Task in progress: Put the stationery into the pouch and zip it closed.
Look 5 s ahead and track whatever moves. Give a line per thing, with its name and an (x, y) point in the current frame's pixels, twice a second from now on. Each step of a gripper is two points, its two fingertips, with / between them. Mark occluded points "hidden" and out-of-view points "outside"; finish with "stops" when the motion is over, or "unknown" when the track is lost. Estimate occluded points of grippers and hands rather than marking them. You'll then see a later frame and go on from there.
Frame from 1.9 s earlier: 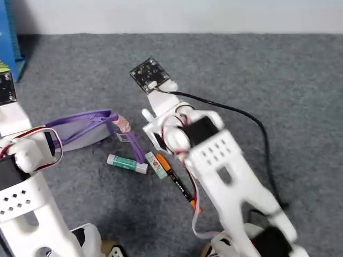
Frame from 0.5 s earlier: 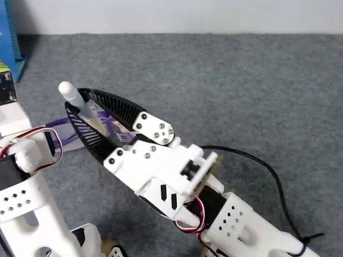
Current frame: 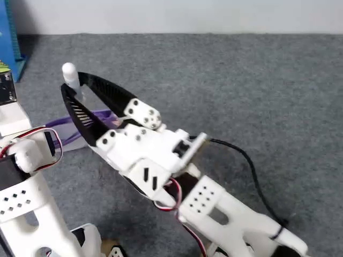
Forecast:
white pen: (77, 90) (68, 93) (64, 96) hidden hidden hidden hidden hidden hidden hidden hidden
mint green eraser: hidden hidden hidden hidden (156, 165) (156, 165) (156, 165) (156, 165) (155, 155) (138, 132) (96, 105)
orange and black marker: hidden (178, 183) (178, 183) (178, 183) (178, 183) (178, 183) (177, 184) (179, 186) (179, 176) (155, 140) (111, 110)
right gripper: (63, 86)/(78, 73) (56, 89)/(69, 78) (57, 92)/(74, 76) (89, 99)/(115, 78) (159, 122)/(188, 114) (150, 169)/(174, 154) (155, 175)/(170, 165) (155, 173)/(170, 164) (151, 160)/(168, 148) (130, 140)/(153, 121) (85, 116)/(113, 88)

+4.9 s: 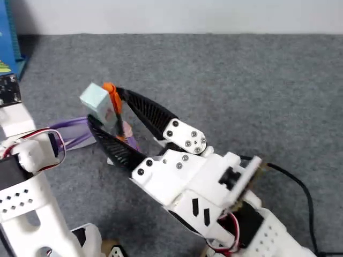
purple mesh zipper pouch: (81, 134) (87, 133) (87, 133) (87, 131) (88, 128) (88, 128) (88, 131) (88, 132) (81, 131) stops
mint green eraser: (100, 105) (80, 103) (75, 123) (78, 108) (74, 115) (74, 117) (89, 116) (75, 141) (68, 142) stops
orange and black marker: (116, 111) (92, 103) (86, 117) (90, 109) (86, 116) (86, 117) (95, 126) (86, 134) (73, 137) stops
left gripper: (46, 140)/(49, 144) (51, 139)/(54, 143) (51, 139)/(54, 143) (51, 139)/(54, 143) (52, 138)/(55, 142) (53, 139)/(56, 143) (53, 139)/(56, 143) (52, 139)/(55, 143) (46, 140)/(49, 144) stops
right gripper: (89, 116)/(117, 88) (69, 114)/(99, 87) (65, 134)/(88, 105) (70, 115)/(92, 95) (66, 121)/(84, 103) (66, 122)/(83, 103) (72, 116)/(96, 89) (76, 110)/(104, 82) (127, 119)/(153, 104) (140, 160)/(163, 143) (137, 165)/(152, 152)

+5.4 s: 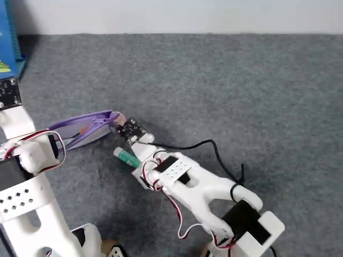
green and white glue stick: (131, 161) (152, 163) (173, 165) (185, 167) (185, 170) (180, 157) (145, 125) (105, 111) (79, 113) (72, 122) (68, 123)
right gripper: (134, 169)/(143, 160) (152, 170)/(161, 160) (170, 170)/(179, 161) (179, 170)/(189, 161) (175, 168)/(184, 160) (166, 150)/(178, 142) (128, 120)/(143, 108) (89, 109)/(105, 94) (66, 114)/(80, 98) (60, 125)/(73, 108) (66, 125)/(76, 114)

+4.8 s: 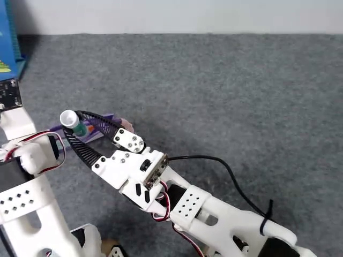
purple mesh zipper pouch: (83, 132) (81, 131) (82, 132) (82, 132) (78, 129) (79, 131) (79, 131) (78, 130) (76, 127) (79, 135) (79, 136)
orange and black marker: (79, 135) (76, 134) (79, 135) (79, 135) (73, 134) (74, 134) (74, 134) (73, 132) (70, 131) hidden hidden
green and white glue stick: (76, 125) (56, 119) (56, 125) (56, 125) (49, 123) (53, 124) (53, 124) (52, 124) (48, 122) (65, 133) (74, 136)
right gripper: (63, 127)/(77, 111) (71, 122)/(76, 117) (77, 123)/(81, 119) (81, 132)/(86, 128) (69, 123)/(74, 119) (80, 130)/(85, 126) (69, 141)/(72, 137) (71, 137)/(75, 133) (63, 131)/(67, 127) (85, 133)/(89, 130) (124, 147)/(128, 143)

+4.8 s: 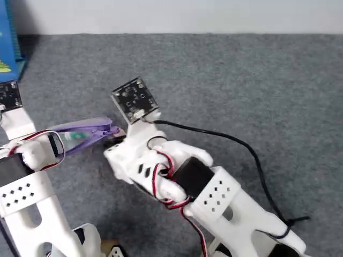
purple mesh zipper pouch: (79, 136) (79, 136) (79, 136) (79, 136) (79, 136) (79, 136) (79, 135) (95, 133) (103, 132) stops
green and white glue stick: (74, 136) (74, 136) (74, 136) (74, 136) (74, 136) (74, 136) (74, 134) (92, 131) (101, 129) stops
left gripper: (46, 141)/(49, 145) (46, 141)/(49, 145) (46, 141)/(49, 145) (46, 141)/(49, 145) (46, 141)/(49, 145) (46, 141)/(49, 145) (46, 141)/(49, 145) (61, 137)/(64, 142) (69, 137)/(72, 141) stops
right gripper: (104, 143)/(108, 139) (154, 152)/(159, 148) (148, 157)/(161, 146) (128, 149)/(154, 130) (115, 142)/(148, 119) (114, 140)/(139, 121) (114, 140)/(121, 134) (138, 157)/(146, 150) (141, 163)/(158, 147) (137, 160)/(157, 141) (138, 154)/(153, 140)

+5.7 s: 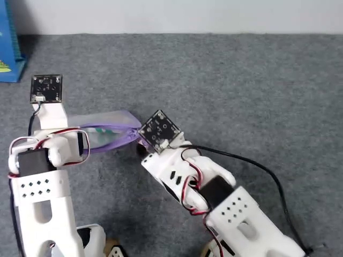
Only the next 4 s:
purple mesh zipper pouch: (104, 132) (126, 132) (148, 133) (171, 137) (194, 140) (210, 142) (215, 143) (218, 143) (220, 140)
green and white glue stick: (102, 129) (128, 132) (153, 134) (172, 136) (191, 138) (202, 139) hidden hidden hidden
left gripper: (70, 137)/(73, 141) (98, 132)/(102, 136) (120, 127)/(127, 131) (113, 119)/(136, 126) (106, 112)/(146, 120) (118, 118)/(162, 132) (158, 144)/(187, 171) (190, 160)/(203, 175) (201, 164)/(205, 168)
right gripper: (138, 147)/(147, 139) (146, 162)/(154, 155) (154, 175)/(163, 168) (165, 177)/(176, 170) (176, 179)/(189, 173) (187, 180)/(202, 174) (197, 178)/(213, 173) (202, 178)/(218, 172) (203, 179)/(219, 172)

